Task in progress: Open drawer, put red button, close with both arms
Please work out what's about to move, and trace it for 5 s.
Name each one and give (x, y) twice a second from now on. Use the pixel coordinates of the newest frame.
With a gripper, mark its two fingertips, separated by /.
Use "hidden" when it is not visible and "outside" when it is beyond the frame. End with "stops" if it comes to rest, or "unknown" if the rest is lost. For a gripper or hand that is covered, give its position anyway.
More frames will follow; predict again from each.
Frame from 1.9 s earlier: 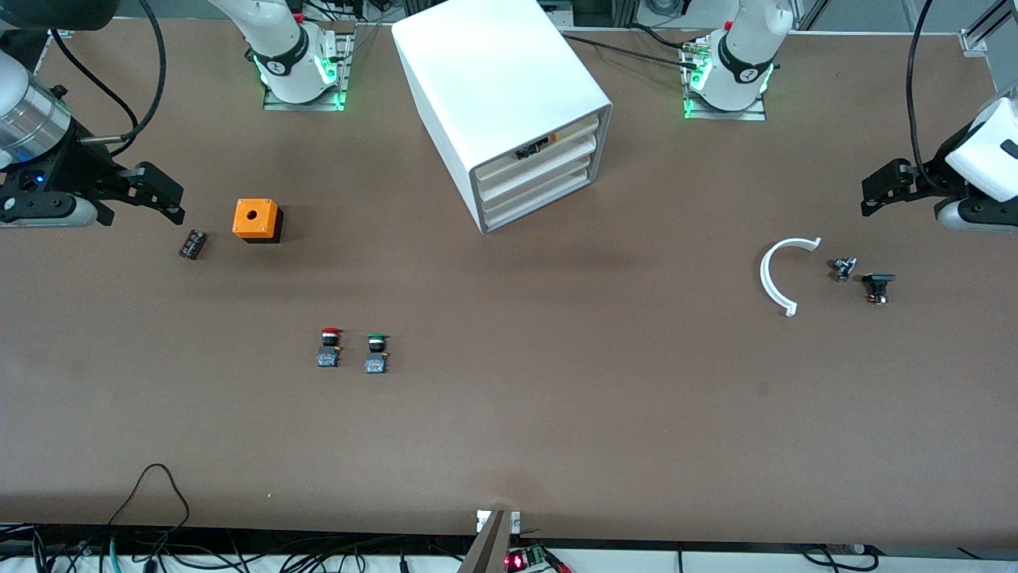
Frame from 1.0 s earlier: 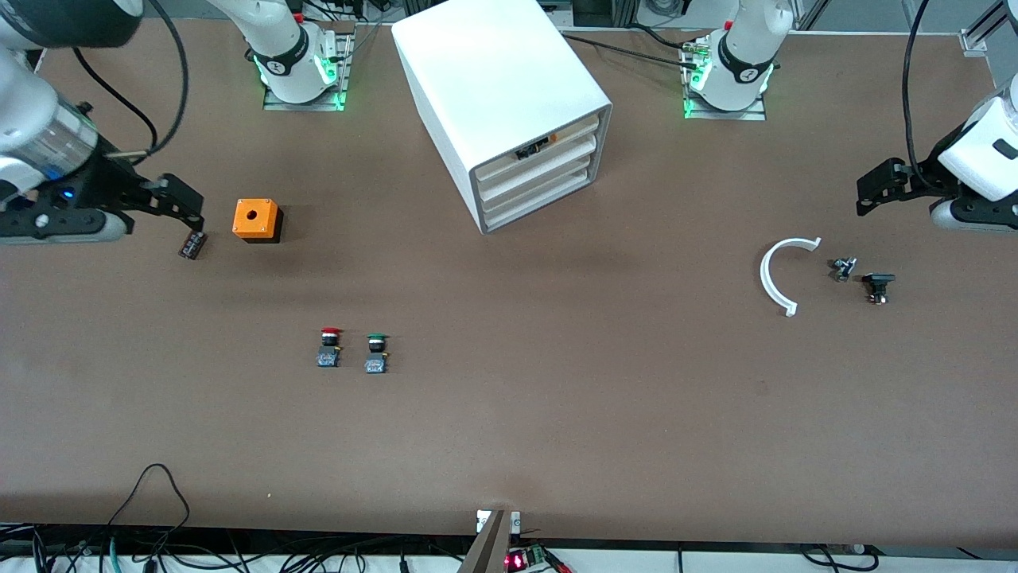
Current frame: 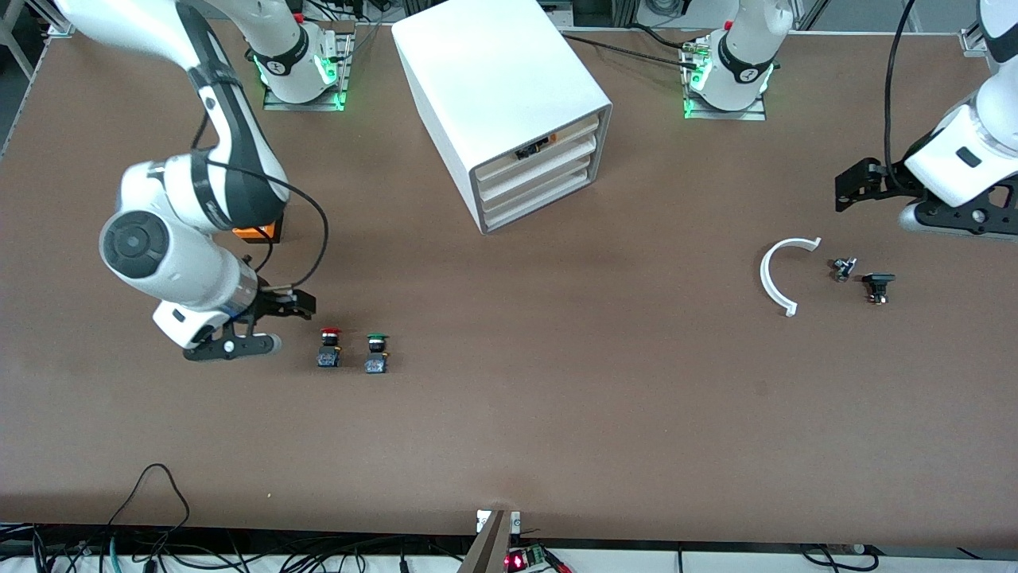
red push button: (329, 347) (329, 347) (329, 347) (329, 347) (329, 347) (328, 346) (333, 338) (357, 320) (390, 298) (436, 276) (490, 257)
white drawer: (517, 123) (517, 123) (517, 123) (517, 123) (517, 123) (517, 123) (517, 123) (517, 123) (527, 143) (541, 170) (548, 184)
robot's left gripper: (839, 206)/(904, 213) (753, 196)/(811, 213) (670, 208)/(708, 225) (624, 217)/(644, 240) (582, 201)/(595, 226) (567, 177)/(574, 200) (556, 158)/(561, 177) (552, 156)/(553, 161) (558, 170)/(559, 174) (581, 219)/(582, 223) (588, 235)/(589, 238)
robot's right gripper: (255, 320)/(305, 315) (283, 342)/(328, 337) (297, 360)/(340, 355) (303, 363)/(338, 359) (314, 363)/(332, 361) (312, 369)/(330, 367) (313, 355)/(334, 355) (341, 335)/(361, 340) (368, 307)/(387, 316) (423, 279)/(441, 293) (497, 241)/(513, 255)

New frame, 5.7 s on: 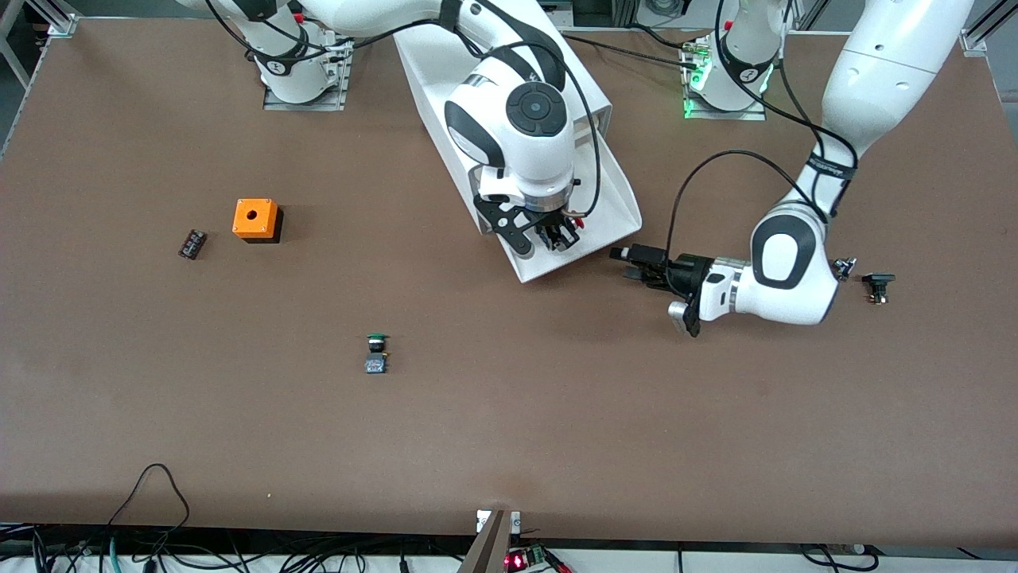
red push button: (563, 232) (566, 235) (570, 238) (571, 239) (571, 239) (571, 239) (571, 239) (559, 219) (546, 193) (535, 175) (531, 167)
white drawer: (558, 202) (558, 202) (558, 202) (558, 202) (558, 202) (558, 202) (558, 202) (546, 181) (533, 155) (523, 136) (519, 127)
robot's left gripper: (610, 254)/(622, 271) (643, 271)/(669, 285) (659, 270)/(691, 282) (669, 268)/(707, 275) (619, 279)/(663, 269) (586, 288)/(629, 271) (569, 278)/(609, 262) (554, 252)/(594, 238) (538, 224)/(577, 211) (528, 203)/(567, 189) (527, 194)/(566, 180)
robot's right gripper: (541, 231)/(554, 245) (551, 233)/(563, 249) (535, 237)/(560, 274) (482, 261)/(513, 299) (397, 279)/(440, 309) (286, 299)/(337, 318) (205, 301)/(260, 312) (155, 279)/(212, 285) (138, 236)/(196, 239) (130, 226)/(188, 230) (125, 224)/(183, 228)

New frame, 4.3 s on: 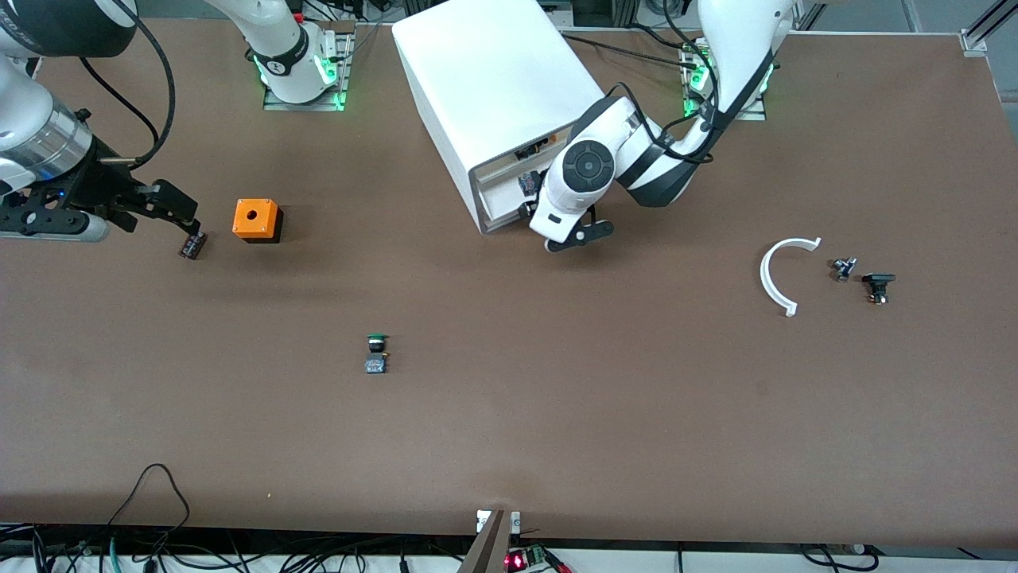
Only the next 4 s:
white drawer: (527, 142) (520, 130) stops
robot's left gripper: (532, 212)/(571, 199) (527, 199)/(566, 186) (523, 189)/(563, 176) (548, 209)/(591, 194) (653, 273)/(704, 268) (754, 287)/(814, 290) (801, 278)/(863, 287) (831, 230)/(894, 234) (828, 220)/(891, 224)

